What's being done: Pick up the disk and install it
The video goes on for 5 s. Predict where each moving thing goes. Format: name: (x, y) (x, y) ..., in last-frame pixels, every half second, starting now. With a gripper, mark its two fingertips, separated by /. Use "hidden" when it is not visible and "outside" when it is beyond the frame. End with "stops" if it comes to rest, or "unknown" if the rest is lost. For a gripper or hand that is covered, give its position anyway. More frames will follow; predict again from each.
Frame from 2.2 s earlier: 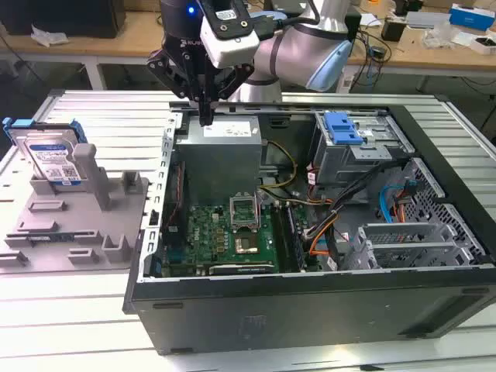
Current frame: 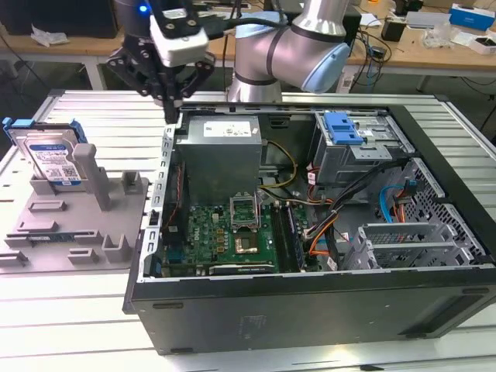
gripper: (173, 119)/(173, 119) (146, 119)/(145, 119) (129, 117)/(129, 117) (111, 116)/(110, 116) (96, 112)/(96, 112) (84, 108)/(83, 108) (71, 105)/(71, 105) stops

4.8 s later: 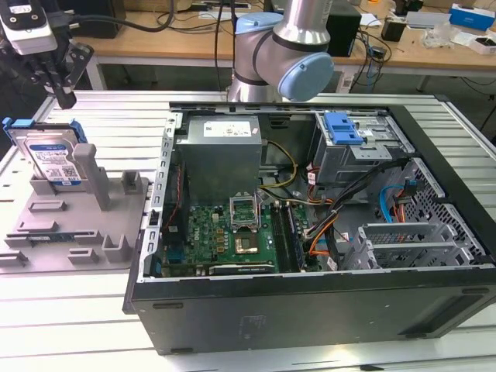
gripper: (69, 105)/(68, 105) (68, 105)/(68, 105) (67, 105)/(67, 105) (75, 103)/(57, 106) (78, 101)/(52, 107) (77, 100)/(52, 109) (75, 101)/(52, 111) (74, 102)/(53, 113) (72, 102)/(54, 114) (71, 103)/(55, 116) (75, 104)/(61, 117)

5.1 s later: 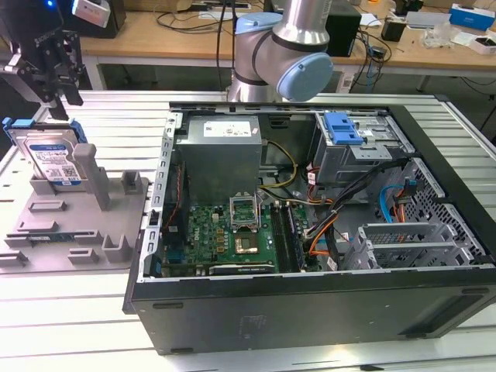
gripper: (75, 104)/(62, 118) (75, 104)/(62, 118) (75, 103)/(62, 116) (66, 103)/(54, 116) (55, 103)/(42, 116) (48, 104)/(35, 118) (38, 107)/(25, 120) (33, 110)/(21, 124) (30, 114)/(19, 127) stops

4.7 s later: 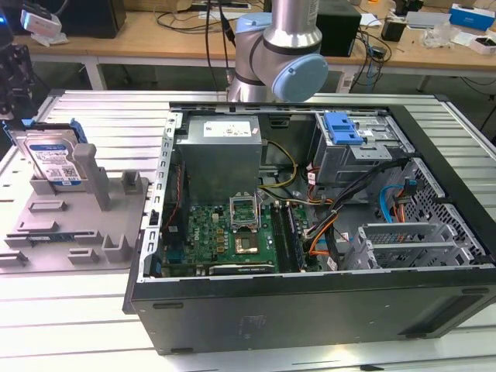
gripper: (30, 115)/(19, 128) (31, 117)/(19, 130) (32, 119)/(20, 133) (31, 121)/(20, 134) (31, 122)/(20, 135) (32, 122)/(21, 136) (32, 123)/(22, 137) (33, 124)/(23, 138) (34, 126)/(24, 139) stops

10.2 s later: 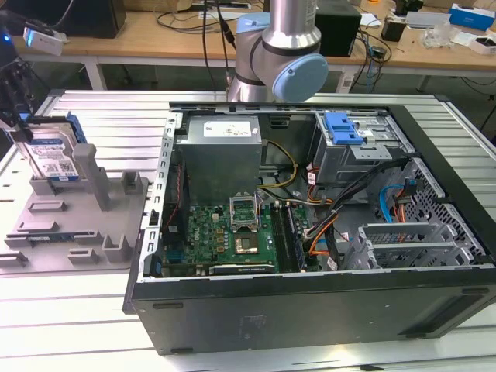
hard disk in blue caddy: (51, 152) (46, 140) (40, 128) (34, 115) (26, 98) (18, 78) (12, 64) (12, 63) (16, 62) (23, 60) (41, 65)
gripper: (33, 132)/(26, 142) (26, 120)/(18, 129) (18, 107)/(11, 116) (7, 87)/outside outside outside outside outside outside outside (6, 27)/outside

